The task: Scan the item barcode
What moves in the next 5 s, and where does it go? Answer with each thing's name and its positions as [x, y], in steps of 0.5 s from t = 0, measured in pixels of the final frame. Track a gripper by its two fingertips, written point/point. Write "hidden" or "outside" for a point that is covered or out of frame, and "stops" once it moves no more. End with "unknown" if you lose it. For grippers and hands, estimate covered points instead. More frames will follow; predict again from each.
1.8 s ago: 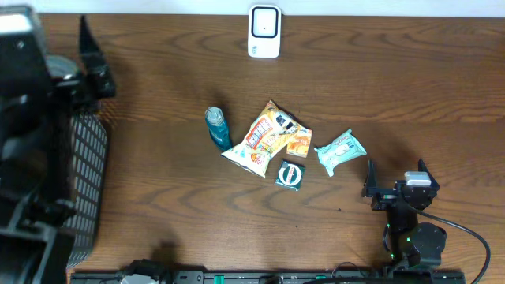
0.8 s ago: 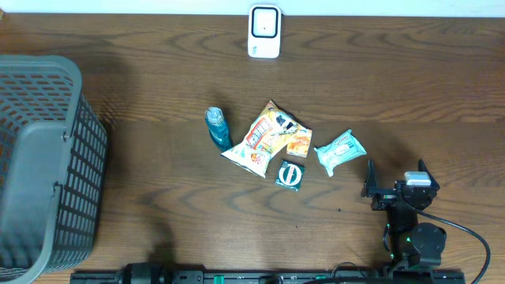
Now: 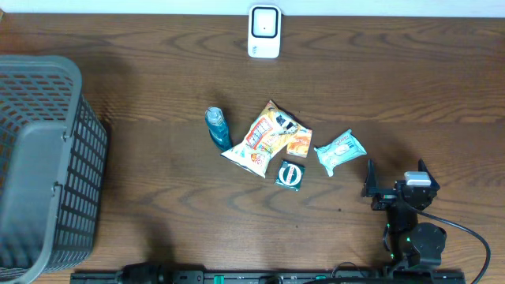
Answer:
dark green packet with white ring logo: [290, 175] [290, 175] [290, 175] [290, 175] [290, 175] [291, 176] [292, 174] [292, 173] [301, 170] [314, 166] [316, 166]
robot's left gripper: outside outside/[70, 236] [35, 210]/[101, 196] [42, 210]/[106, 195] [45, 209]/[108, 195] [48, 207]/[110, 192] stops
robot's right gripper: [372, 160]/[417, 161] [367, 155]/[416, 147] [346, 133]/[385, 123] [272, 121]/[304, 113] [272, 162]/[307, 171] [281, 168]/[305, 177] [277, 174]/[306, 160] [270, 177]/[301, 161] [289, 180]/[312, 172] [299, 163]/[318, 146] [287, 169]/[319, 157]

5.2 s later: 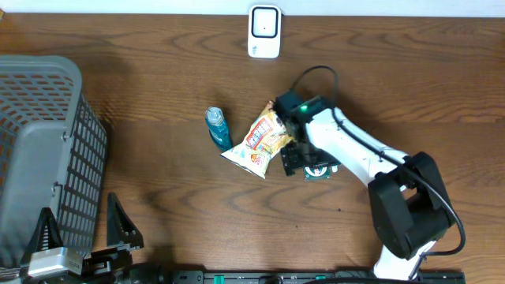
dark green packet with white ring logo: [316, 166] [310, 164] [304, 162] [298, 160] [297, 161] [297, 160] [298, 159] [282, 183] [279, 157] hidden hidden
robot's left gripper: [49, 207]/[110, 192] [49, 207]/[110, 192] [49, 207]/[110, 192] [51, 205]/[112, 191] [51, 205]/[112, 191] [51, 205]/[112, 191] [53, 205]/[113, 191] [61, 200]/[118, 186] [59, 198]/[117, 184] stops
robot's right gripper: [295, 171]/[328, 164] [301, 173]/[320, 170] [293, 177]/[312, 159] [279, 156]/[316, 155] [285, 142]/[316, 161] [296, 159]/[311, 169] [287, 156]/[306, 161] [268, 182]/[286, 189] [266, 152]/[282, 156] [271, 36]/[290, 35] [261, 19]/[279, 17]

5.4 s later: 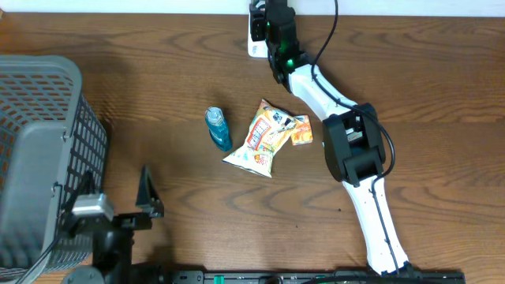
small orange packet: [301, 130] [301, 130] [301, 130] [301, 130] [301, 130] [301, 130] [301, 130] hidden hidden [320, 128] [321, 127]
robot's left gripper: [92, 170]/[144, 166] [125, 155]/[169, 158] [133, 158]/[175, 161] [136, 162]/[176, 164] stops
robot's right gripper: [254, 7]/[272, 6] [307, 13]/[325, 14] [422, 48]/[441, 54] [472, 89]/[497, 102] [448, 64]/[484, 83] [335, 72]/[374, 79] [309, 125]/[334, 121] [297, 153]/[319, 137] [296, 139]/[311, 125] [315, 130]/[327, 125] [308, 126]/[325, 121]

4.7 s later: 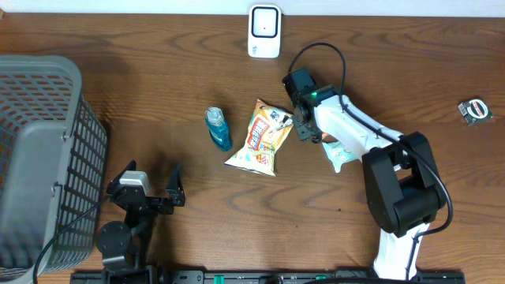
small orange packet: [320, 128] [321, 126] [320, 124] [316, 126] [310, 127] [304, 125] [297, 115] [285, 76] [274, 37] [266, 5] [295, 13]
robot's right gripper: [308, 129]/[327, 121] [316, 124]/[332, 124] [324, 118]/[337, 129] [326, 125]/[326, 125] [308, 140]/[308, 140] [306, 151]/[306, 151] [299, 106]/[299, 106] [269, 47]/[269, 47] [268, 22]/[268, 22] [279, 5]/[279, 5] [294, 19]/[294, 19]

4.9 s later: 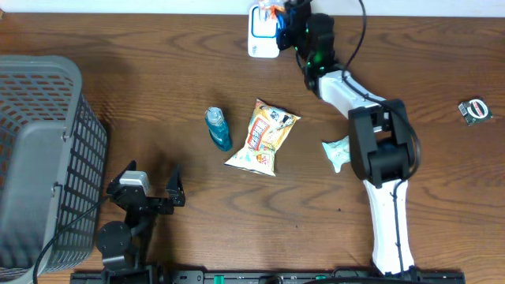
small orange packet: [271, 5] [392, 45] [425, 90] [443, 106] stops
light teal wipes pack: [349, 150] [349, 150] [349, 150] [349, 150] [349, 150] [348, 149] [344, 146] [342, 144] [342, 144] hidden [336, 135]
robot's right gripper: [281, 12]/[281, 12] [406, 48]/[406, 48] [444, 97]/[445, 97] [428, 90]/[467, 110] [345, 122]/[380, 139] [344, 134]/[373, 157] [320, 113]/[347, 125] [310, 117]/[344, 115] [320, 148]/[354, 132] [329, 159]/[354, 144] [346, 148]/[348, 147]

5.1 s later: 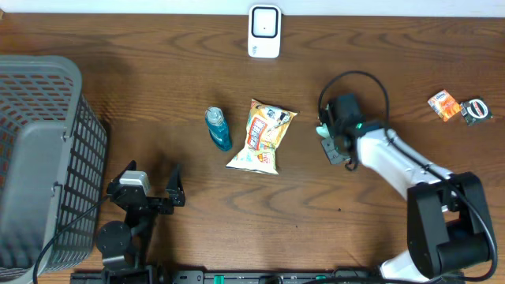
light teal wipes pack: [336, 135] [323, 133] [313, 125] [310, 122] [309, 128] [303, 106] [296, 76] [279, 31] [299, 16] [348, 30] [397, 43]
robot's right gripper: [340, 146]/[340, 146] [326, 145]/[326, 145] [313, 138]/[313, 138] [309, 137]/[309, 137] [309, 137]/[309, 137] [315, 134]/[315, 134] [300, 104]/[300, 104] [270, 37]/[270, 37] [263, 14]/[263, 14] [276, 33]/[276, 33] [398, 39]/[398, 39]

